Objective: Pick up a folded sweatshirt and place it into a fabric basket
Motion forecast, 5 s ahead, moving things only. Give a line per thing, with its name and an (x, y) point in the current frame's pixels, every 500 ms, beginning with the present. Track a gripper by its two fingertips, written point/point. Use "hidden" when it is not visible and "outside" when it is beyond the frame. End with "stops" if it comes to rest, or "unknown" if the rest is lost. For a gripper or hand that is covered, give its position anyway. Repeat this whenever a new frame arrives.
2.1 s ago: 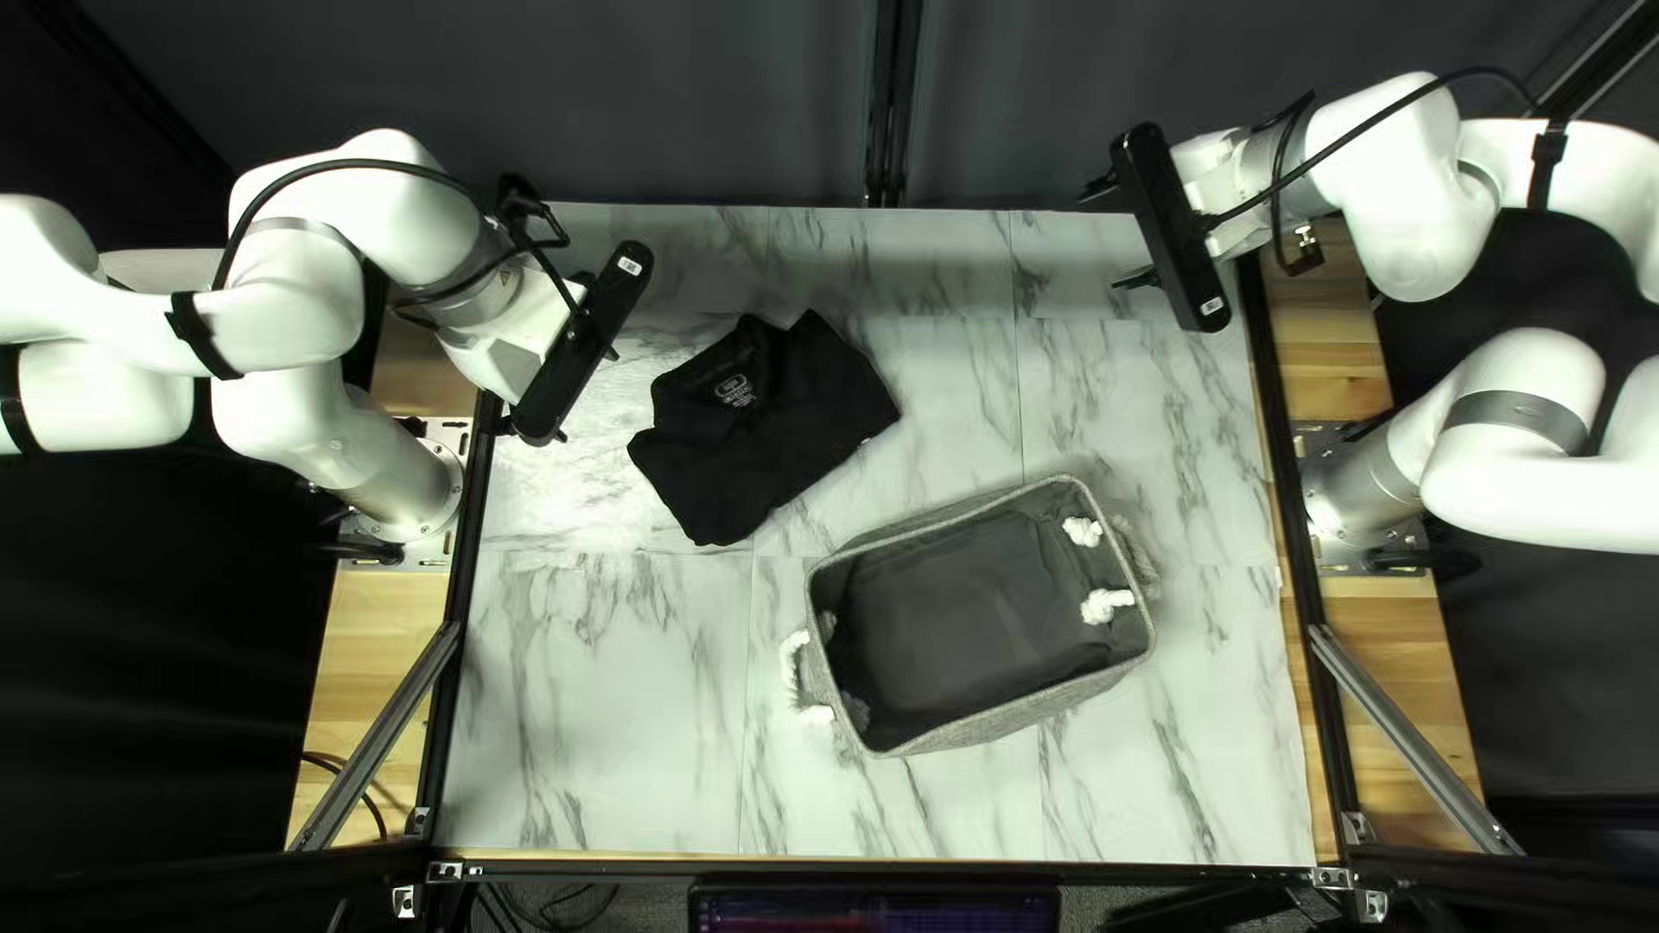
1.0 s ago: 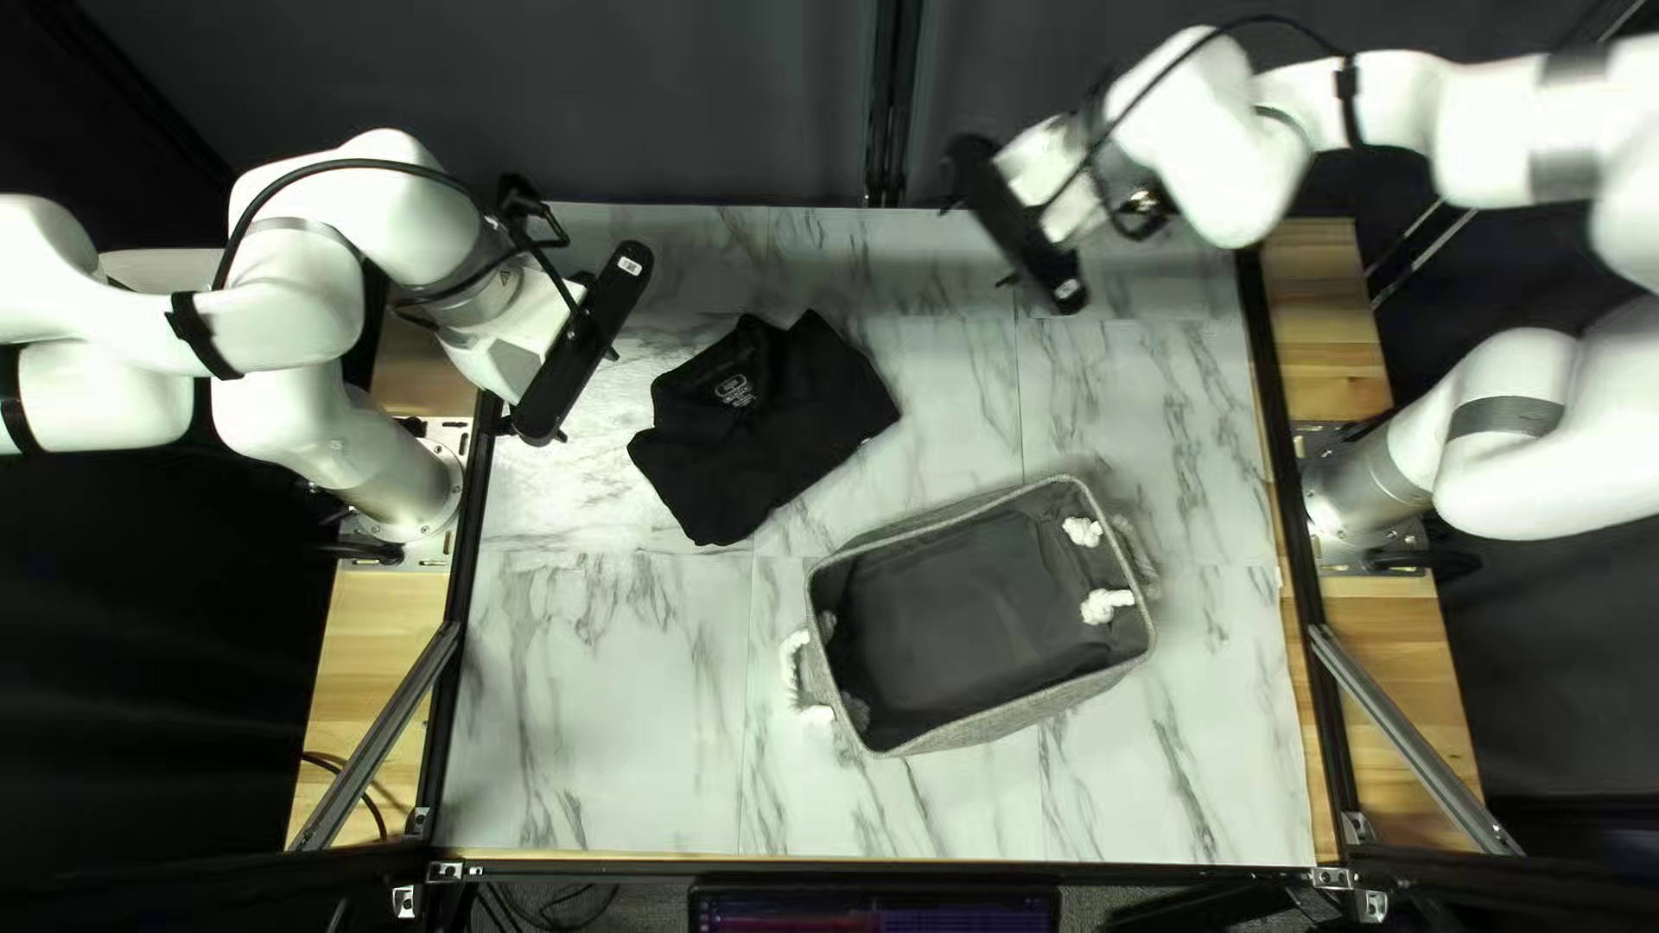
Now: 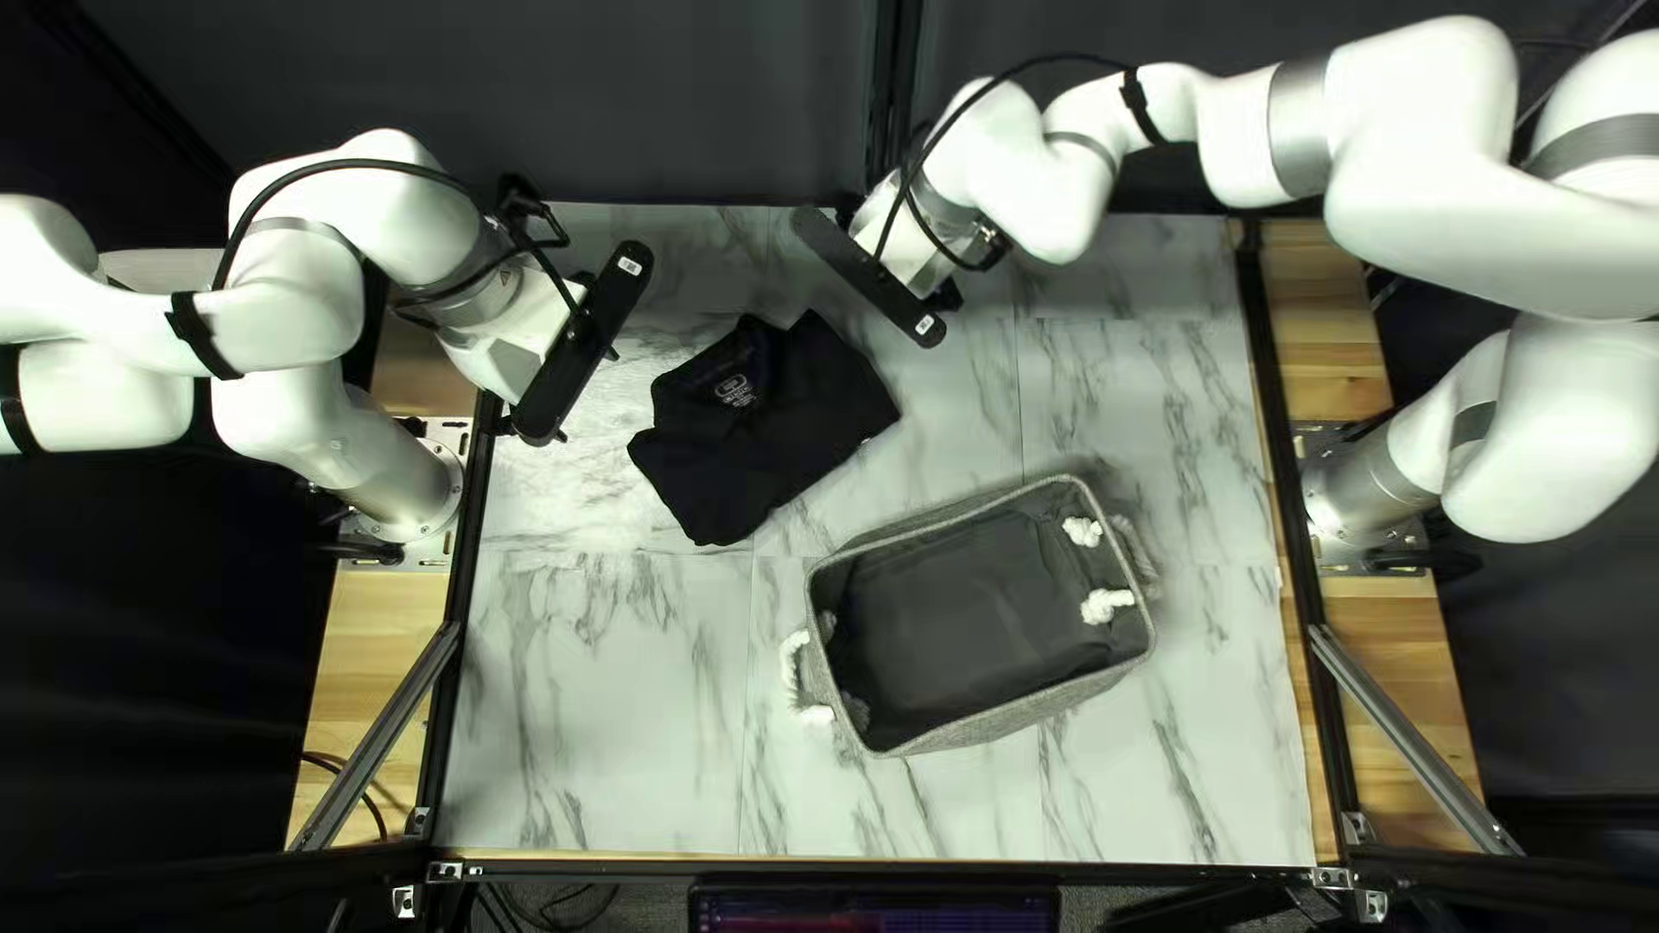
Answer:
robot's right gripper: (905, 309)/(844, 255) (906, 308)/(843, 256) (892, 317)/(824, 272) (893, 327)/(819, 295) (890, 321)/(815, 293) (890, 321)/(815, 293) (881, 294)/(801, 273) (867, 328)/(790, 311) stops

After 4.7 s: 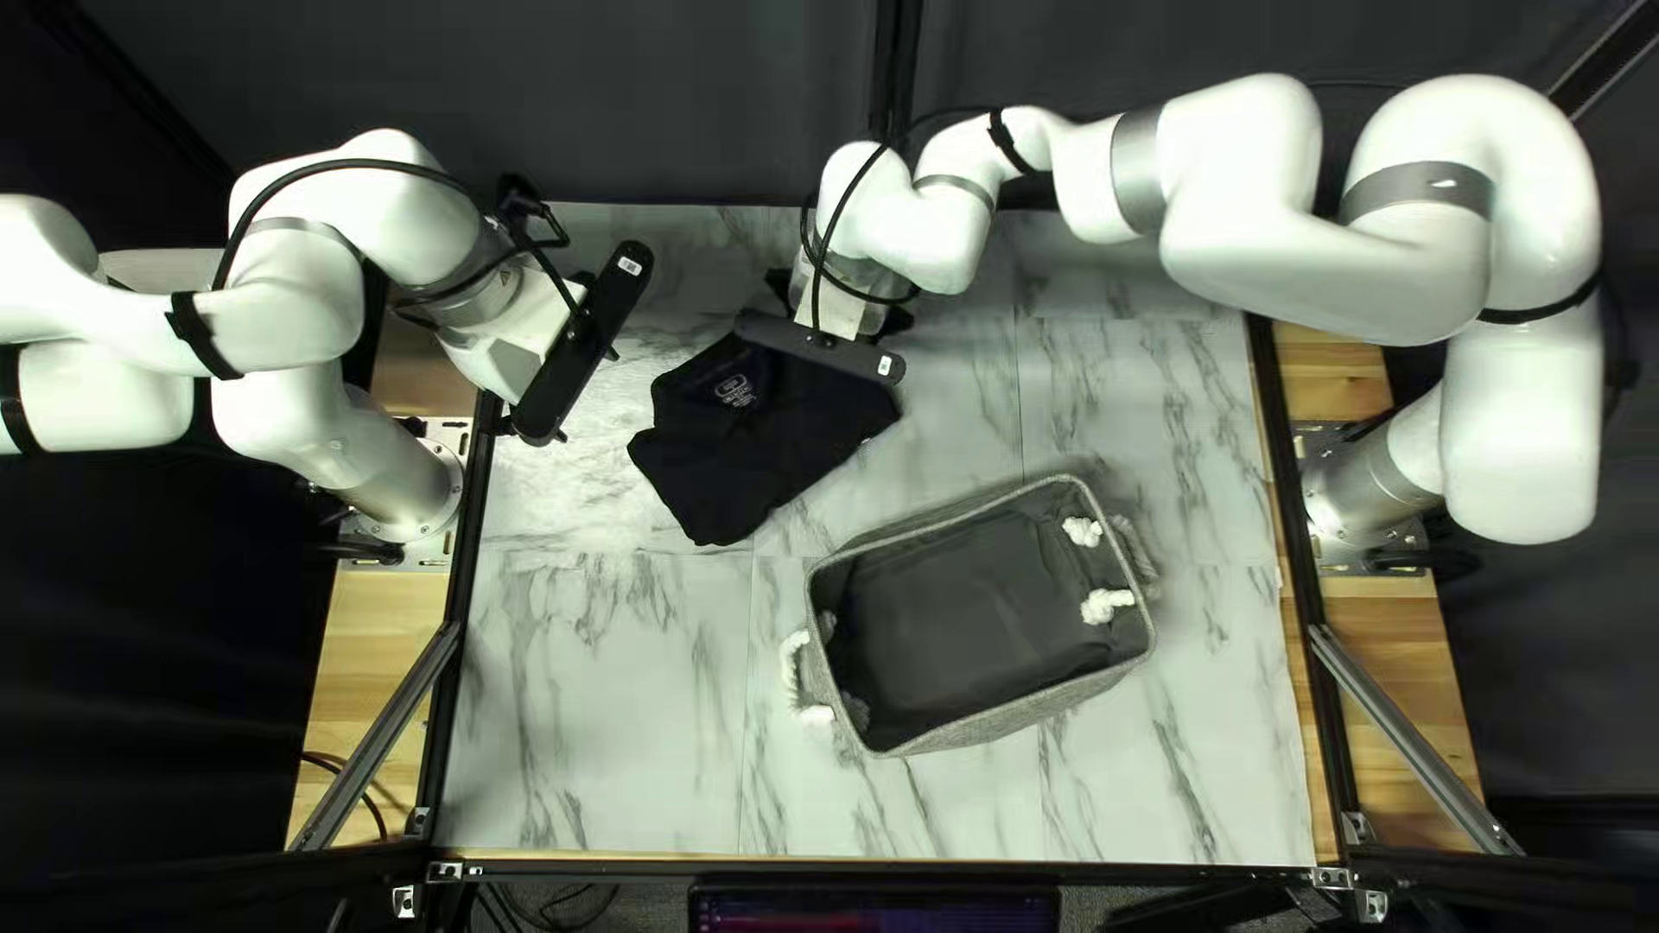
black folded sweatshirt: (762, 428) (762, 428) (762, 432) (762, 436) (771, 440) (784, 439) stops
robot's left gripper: (598, 353)/(549, 431) (598, 353)/(549, 431) (598, 353)/(549, 431) (598, 353)/(549, 431) (598, 353)/(549, 431) (598, 353)/(549, 431) (598, 353)/(549, 431) (615, 367)/(563, 441) (647, 371)/(594, 442) (648, 373)/(595, 444) (675, 382)/(622, 447)
robot's right gripper: (868, 339)/(795, 317) (862, 340)/(797, 321) (827, 338)/(827, 338) (828, 338)/(828, 338) (844, 351)/(844, 351) (871, 346)/(871, 346) (879, 354)/(879, 354) (879, 357)/(879, 357) stops

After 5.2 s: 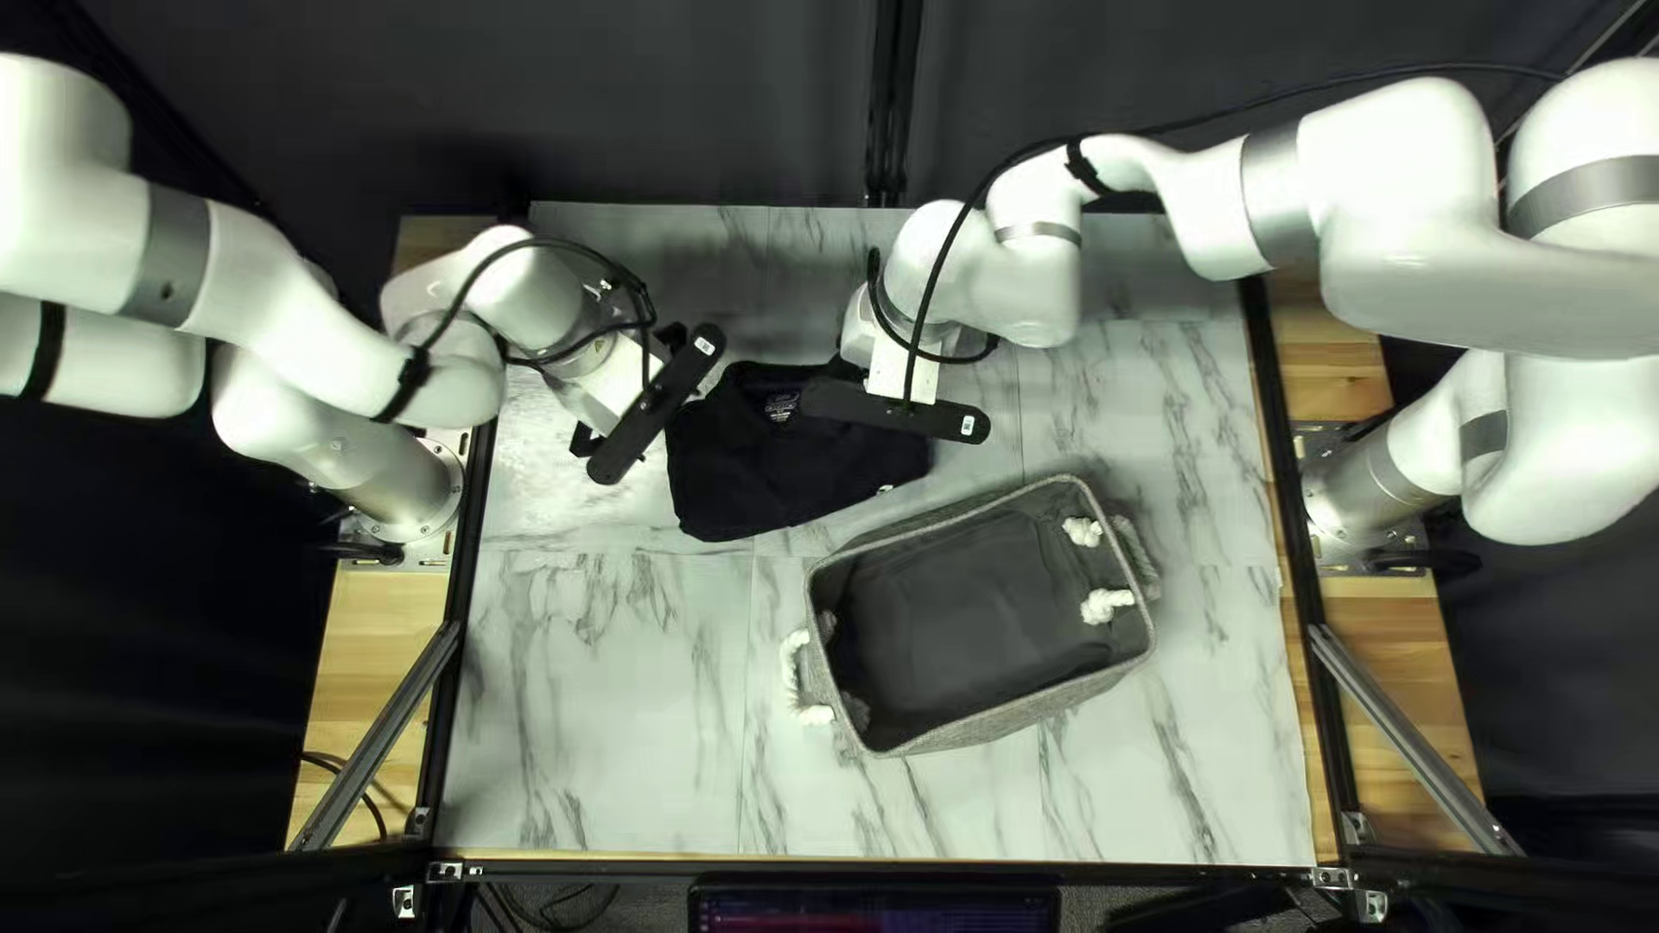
black folded sweatshirt: (791, 443) (791, 443) (791, 443) (791, 443) (789, 445) (786, 447) (783, 441) (794, 419) (836, 439) (889, 501) (941, 564)
robot's left gripper: (683, 388)/(632, 451) (696, 389)/(651, 453) (696, 391)/(652, 455) (700, 394)/(656, 457) (688, 430)/(685, 435) (685, 434)/(685, 434) (671, 424)/(671, 424) (685, 394)/(685, 394) (729, 404)/(729, 404) (766, 475)/(766, 475) (818, 549)/(818, 549)
robot's right gripper: (877, 370)/(877, 370) (874, 373)/(874, 373) (876, 371)/(876, 371) (875, 372)/(875, 372) (875, 372)/(875, 372) (878, 367)/(878, 367) (884, 357)/(884, 357) (911, 319)/(911, 319) (960, 329)/(960, 329) (1020, 430)/(1020, 430) (1052, 506)/(1052, 506)

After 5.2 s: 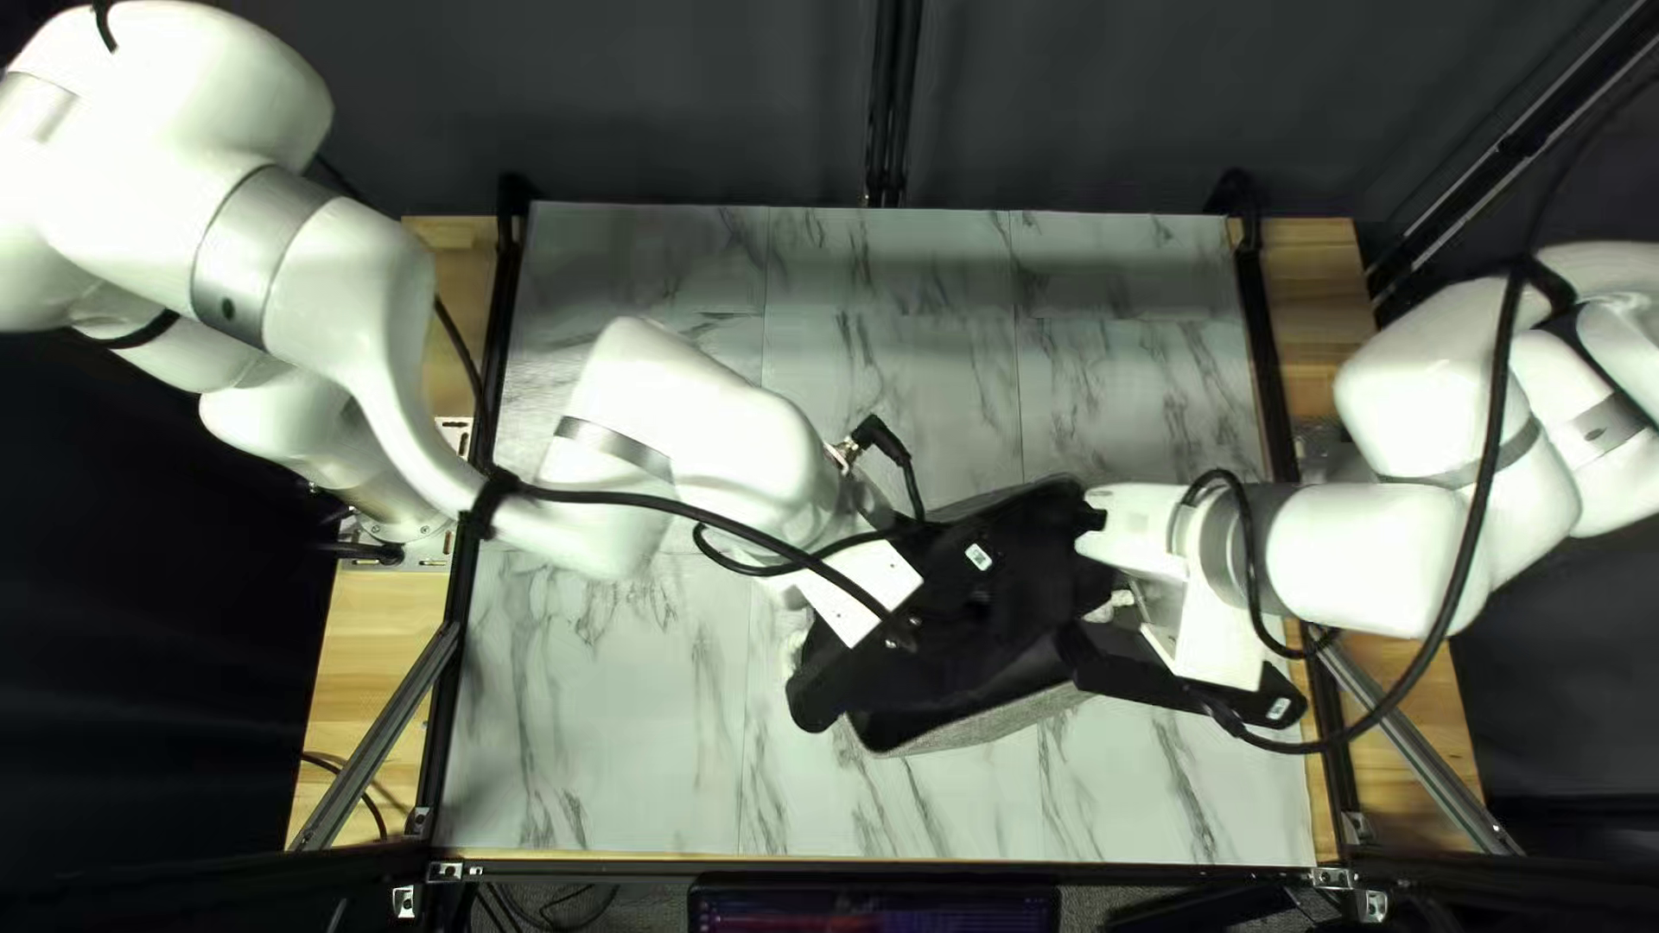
robot's left gripper: (836, 562)/(836, 562) (853, 556)/(853, 556) (857, 542)/(857, 542) (851, 554)/(851, 554) (842, 573)/(842, 573) (854, 567)/(819, 601) (856, 540)/(788, 605) (824, 513)/(752, 581) (768, 482)/(700, 553) (688, 447)/(624, 523) (632, 351)/(572, 429)
robot's right gripper: (1076, 527)/(1075, 527) (1091, 513)/(1090, 513) (1094, 498)/(1090, 497) (1086, 501)/(1082, 500) (1060, 509)/(1057, 508) (1050, 523)/(1047, 522) (1034, 522)/(1031, 520) (1050, 533)/(1010, 517) (1082, 542)/(997, 509) (1092, 506)/(1001, 481) (1050, 505)/(956, 504)

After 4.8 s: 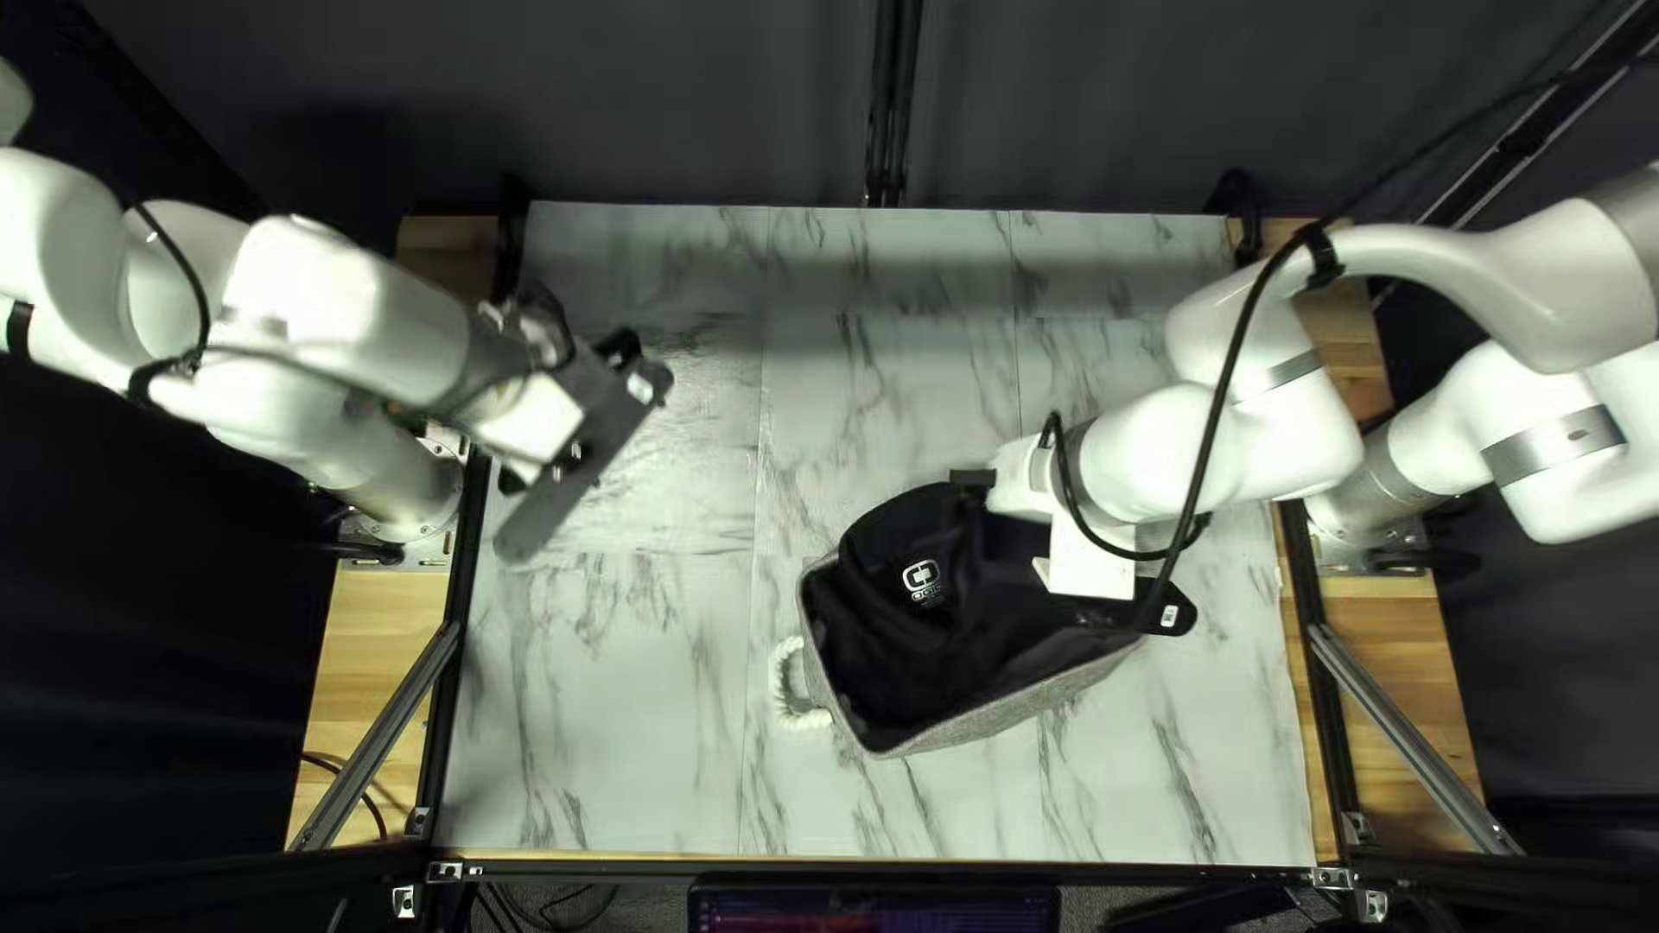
robot's left gripper: (644, 393)/(583, 471) (630, 345)/(570, 422) stops
robot's right gripper: (1065, 501)/(971, 492) (1004, 505)/(909, 513) (963, 514)/(872, 531) (971, 537)/(885, 557) (969, 586)/(883, 608) (989, 618)/(903, 637) (991, 553)/(900, 570) (968, 543)/(882, 563) (974, 550)/(887, 572) (1019, 475)/(927, 490) (1042, 369)/(954, 346)

